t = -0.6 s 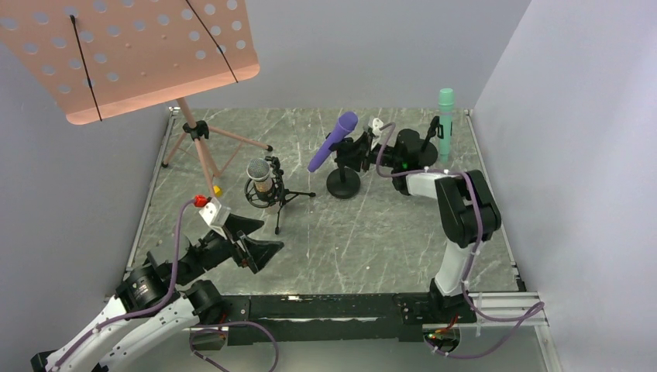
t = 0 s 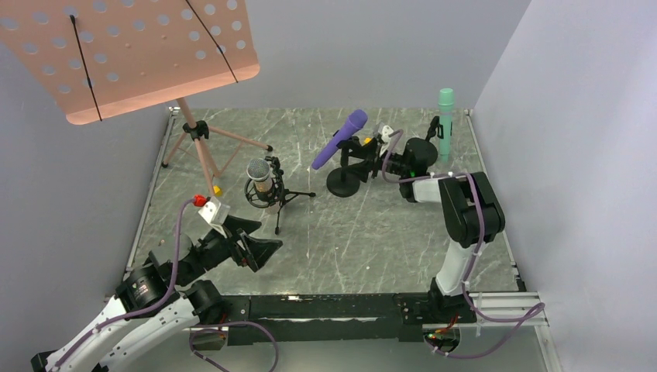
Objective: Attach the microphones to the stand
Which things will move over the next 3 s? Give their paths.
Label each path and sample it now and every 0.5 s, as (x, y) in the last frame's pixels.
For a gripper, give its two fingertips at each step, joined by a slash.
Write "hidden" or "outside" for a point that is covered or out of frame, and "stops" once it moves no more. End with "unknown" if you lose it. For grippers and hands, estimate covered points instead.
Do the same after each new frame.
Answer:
robot's left gripper: (261, 223)/(281, 240) (251, 224)/(274, 239) (221, 214)/(250, 227) (191, 190)/(228, 199) (181, 164)/(223, 172) (176, 152)/(214, 152) (191, 193)/(225, 194)
robot's right gripper: (342, 168)/(348, 154) (359, 183)/(369, 161) (378, 192)/(394, 169) (397, 171)/(422, 157) (398, 169)/(425, 156) (404, 165)/(432, 154) (415, 154)/(446, 151)

